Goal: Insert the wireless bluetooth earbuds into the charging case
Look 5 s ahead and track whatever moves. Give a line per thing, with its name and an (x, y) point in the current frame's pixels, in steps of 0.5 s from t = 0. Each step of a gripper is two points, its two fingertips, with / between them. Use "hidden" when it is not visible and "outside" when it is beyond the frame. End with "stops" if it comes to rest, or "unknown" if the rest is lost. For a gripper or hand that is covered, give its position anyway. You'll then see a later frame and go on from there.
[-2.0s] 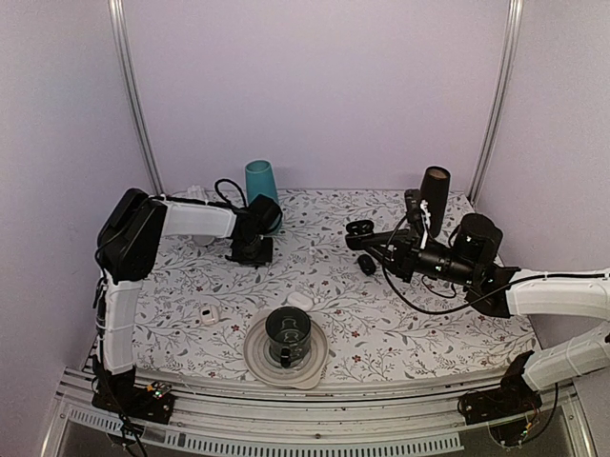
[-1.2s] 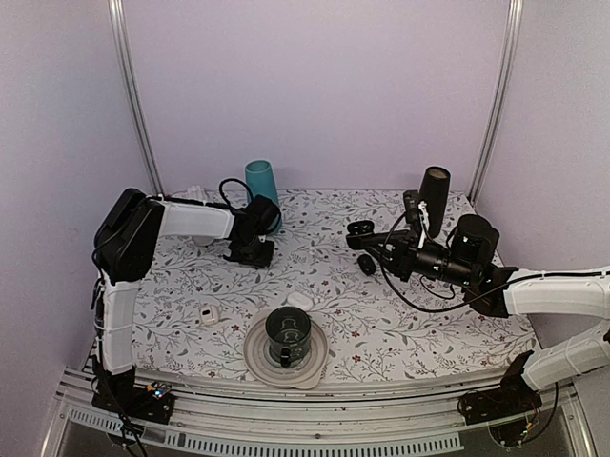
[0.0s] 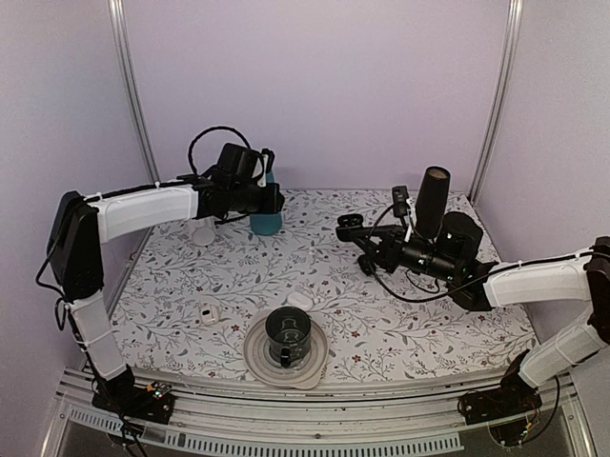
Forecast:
black charging case: (350, 228) (341, 201) (332, 179) (326, 176) (320, 173) (317, 171) stops
black earbud: (282, 202) (298, 168) (310, 168) (306, 156) (307, 158) stops
robot's left gripper: (279, 201)/(282, 201) (296, 161)/(299, 160) (307, 161)/(309, 161) (301, 145)/(304, 145) (306, 148)/(309, 148) (307, 153)/(310, 154) (305, 155)/(308, 156) (303, 158)/(306, 159) (302, 158)/(307, 160) (294, 151)/(306, 155) (276, 137)/(287, 139)
robot's right gripper: (353, 234)/(356, 232) (344, 208)/(346, 206) (334, 187)/(336, 185) (328, 185)/(330, 184) (321, 180)/(322, 178) stops

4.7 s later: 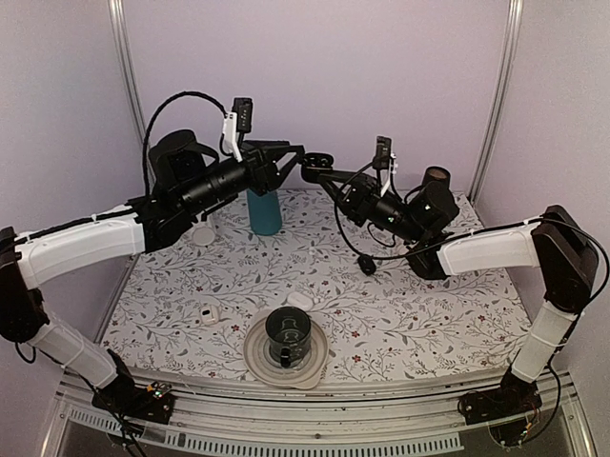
robot's left gripper: (289, 145)/(303, 150) (272, 151)/(283, 150) (281, 168)/(292, 167) (284, 169)/(295, 169) (287, 167)/(297, 167) (287, 166)/(298, 167) (283, 161)/(294, 162) (284, 160)/(295, 161) (276, 165)/(288, 164) stops

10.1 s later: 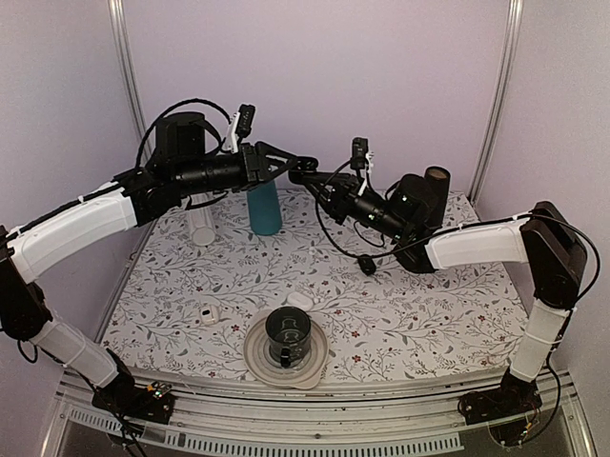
black charging case: (303, 170) (302, 173) (298, 176) (296, 175) (294, 177) (292, 178) stops
black earbud: (293, 166) (289, 168) (285, 172) (282, 171) (279, 174) stops
robot's left gripper: (286, 166)/(297, 161) (285, 164)/(295, 158) (267, 163)/(280, 163) (262, 178)/(279, 190) (269, 170)/(282, 190) (269, 166)/(282, 186) (271, 169)/(283, 189) (271, 172)/(283, 190) (272, 173)/(280, 186) stops
robot's right gripper: (304, 180)/(307, 178) (304, 182)/(307, 179) (300, 188)/(303, 184) (298, 184)/(302, 180) (296, 189)/(300, 183) (295, 189)/(298, 184) stops

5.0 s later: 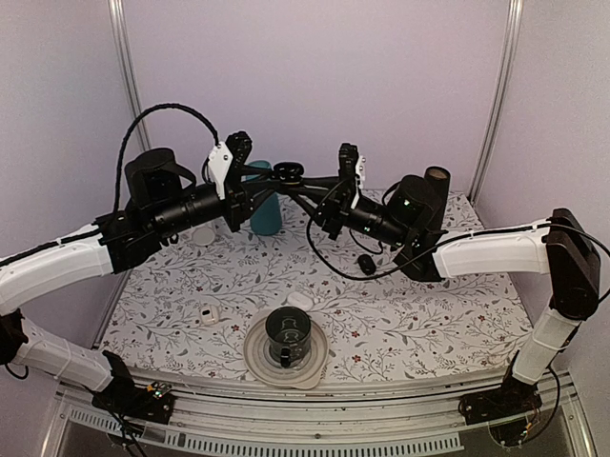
robot's left gripper: (273, 174)/(280, 185) (273, 172)/(282, 183) (274, 170)/(281, 179) (274, 170)/(286, 185) (271, 170)/(285, 187) (256, 166)/(264, 175) (261, 168)/(267, 175) (266, 168)/(272, 174) (269, 166)/(275, 172) (272, 164)/(277, 170) (247, 147)/(254, 157)

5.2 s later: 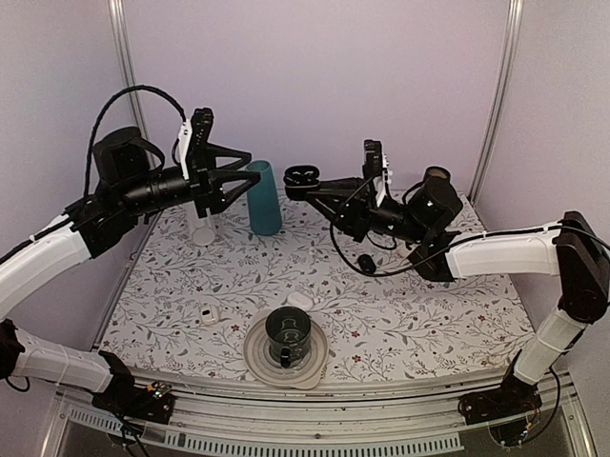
black charging case: (301, 183) (300, 199) (298, 204) (296, 203) (294, 204) (292, 204) (292, 199) (295, 188) stops
black earbud: (295, 177) (292, 194) (290, 199) (289, 198) (286, 198) (285, 198) (286, 193) (289, 182) stops
robot's left gripper: (251, 158)/(259, 176) (270, 175)/(272, 197) (280, 181)/(280, 206) (281, 183)/(283, 207) (283, 182)/(287, 205) (284, 182)/(287, 206) (277, 166)/(280, 187) (274, 154)/(282, 167) (272, 153)/(285, 164) (273, 154)/(285, 166) (280, 164)/(291, 178)
robot's right gripper: (308, 194)/(308, 189) (309, 211)/(307, 206) (307, 213)/(306, 208) (306, 214)/(304, 209) (302, 218)/(300, 212) (300, 215)/(299, 209) (299, 211)/(299, 205) (300, 202)/(301, 196) (302, 189)/(305, 183) (302, 191)/(304, 185) (300, 200)/(302, 194)

